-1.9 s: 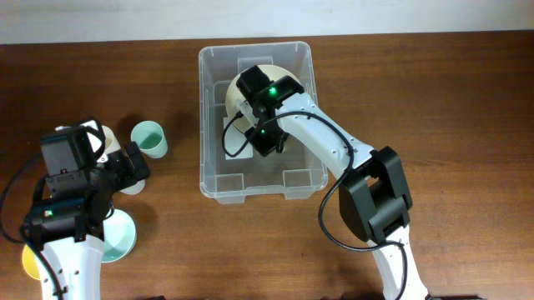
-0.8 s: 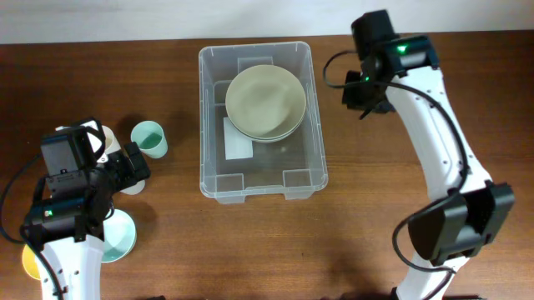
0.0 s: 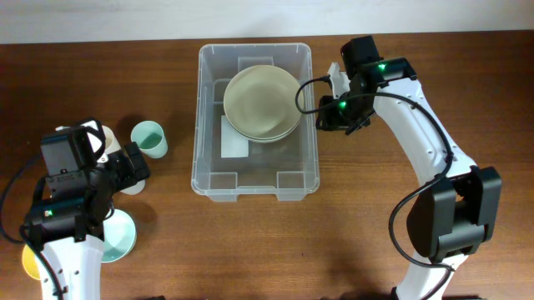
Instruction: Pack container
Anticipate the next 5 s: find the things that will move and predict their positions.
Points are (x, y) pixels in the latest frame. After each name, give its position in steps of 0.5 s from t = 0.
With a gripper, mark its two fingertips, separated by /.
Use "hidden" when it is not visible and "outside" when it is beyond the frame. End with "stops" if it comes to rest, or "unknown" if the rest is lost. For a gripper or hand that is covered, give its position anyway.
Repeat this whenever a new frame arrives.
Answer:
green cup: (149, 139) (149, 139) (149, 139) (149, 139) (149, 139) (150, 140) (150, 143) (158, 131) (167, 124) (172, 126) hidden
robot's left gripper: (93, 173)/(138, 155) (93, 173)/(138, 155) (91, 168)/(137, 150) (100, 139)/(143, 125) (145, 134)/(184, 129) (160, 146)/(179, 143) (166, 146)/(166, 146) (177, 136)/(177, 136) (180, 125)/(181, 125) (192, 129)/(192, 129) (187, 128)/(187, 128)
robot's right gripper: (317, 126)/(330, 126) (332, 121)/(343, 120) (368, 69)/(416, 73) (413, 113)/(467, 127) (409, 116)/(462, 129) stops

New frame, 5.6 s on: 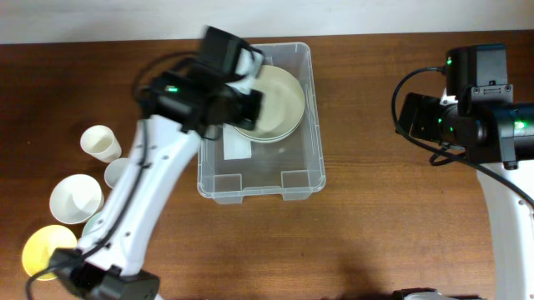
grey cup: (125, 176) (125, 176) (125, 176) (125, 176) (126, 175) (129, 167) (133, 159) (136, 152) hidden (285, 151) (285, 161)
robot's left gripper: (245, 104)/(245, 104) (300, 159)/(301, 159) (294, 167)/(308, 171) (269, 146)/(293, 152) (106, 114)/(147, 100) (126, 178)/(159, 163) (144, 178)/(147, 177) (164, 126)/(164, 126) (269, 125)/(269, 125) (298, 152)/(298, 152) (295, 153)/(305, 156)
robot's right gripper: (407, 116)/(459, 129) (407, 116)/(459, 129) (407, 117)/(459, 129) (407, 117)/(459, 130) (407, 117)/(459, 129) (407, 117)/(459, 130) (407, 117)/(459, 130) (407, 117)/(459, 130) (440, 119)/(489, 143) (447, 120)/(494, 148) (447, 120)/(494, 148)

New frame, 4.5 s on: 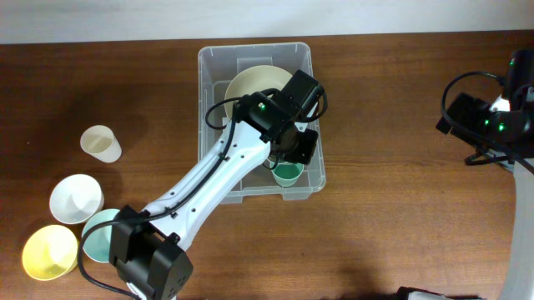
grey cup: (285, 151) (285, 162) stops
cream cup: (101, 143) (101, 143) (101, 143) (101, 143) (102, 145) (107, 147) (123, 144) hidden (282, 146) (285, 153) (287, 158)
robot's left gripper: (298, 152)/(298, 152) (295, 153)/(305, 156) (251, 145)/(267, 149) (102, 126)/(132, 113) (99, 148)/(128, 134) (119, 148)/(119, 148) (150, 128)/(151, 128) (248, 105)/(249, 105) (295, 144)/(295, 144) (297, 160)/(298, 160) (279, 150)/(304, 157)

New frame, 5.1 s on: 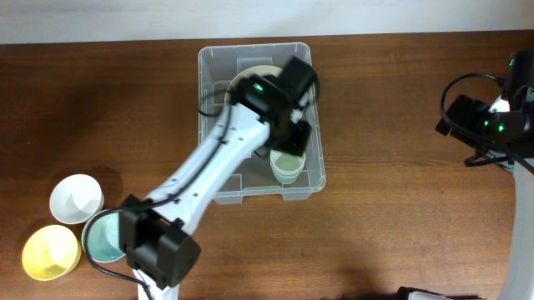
teal bowl: (109, 236) (109, 236) (109, 236) (109, 236) (112, 234) (139, 190) (168, 143) (194, 130) (218, 147) (241, 164) (243, 165)
robot's left gripper: (271, 141)/(298, 147) (123, 127)/(155, 116) (86, 184)/(119, 163) (120, 222)/(148, 201) (134, 224)/(151, 211) (141, 217)/(141, 217) (184, 135)/(184, 135) (250, 142)/(250, 142) (256, 174)/(256, 174) (237, 171)/(251, 171) (100, 141)/(130, 126)

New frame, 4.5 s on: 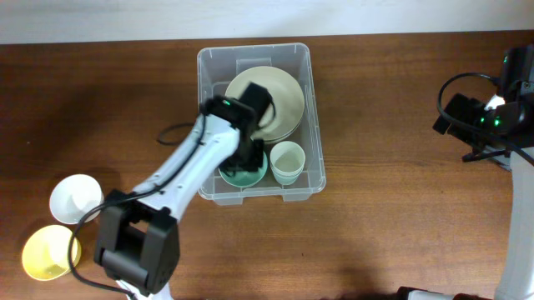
white bowl: (77, 199) (77, 199) (77, 200) (79, 203) (97, 189) (156, 141) (215, 140) (239, 158) (242, 163) stops
robot's left gripper: (233, 167)/(248, 167) (91, 144)/(121, 128) (77, 206)/(99, 185) (94, 200)/(105, 189) (115, 181)/(115, 181) (178, 119)/(178, 119) (252, 138)/(252, 138) (252, 159)/(271, 162) (132, 136)/(162, 122) (50, 237)/(68, 192) (47, 257)/(56, 214)

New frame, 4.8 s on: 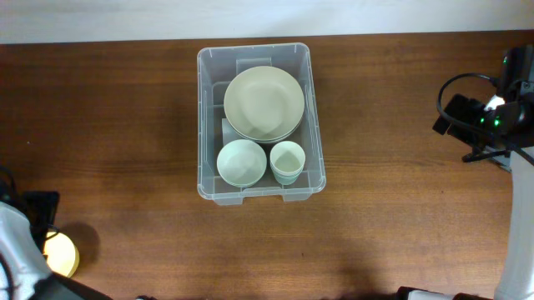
yellow bowl: (49, 260) (59, 244) (69, 229) (79, 213) (145, 189) (211, 164) (239, 158) (241, 161) stops
robot's left gripper: (43, 258)/(53, 212) (56, 253)/(65, 221) (67, 239)/(67, 239) (95, 190)/(95, 190) (199, 113)/(199, 113) (257, 147)/(257, 147) (249, 162)/(267, 163) (217, 142)/(237, 141) (123, 99)/(152, 92) (118, 107)/(160, 96) (106, 109)/(152, 98)
robot's right gripper: (443, 124)/(490, 150) (443, 124)/(490, 150) (443, 124)/(490, 150) (443, 124)/(490, 150) (443, 124)/(490, 150) (443, 124)/(490, 150) (443, 124)/(490, 150) (433, 121)/(482, 143) (388, 62)/(437, 73) (375, 62)/(419, 70) (383, 73)/(430, 82)

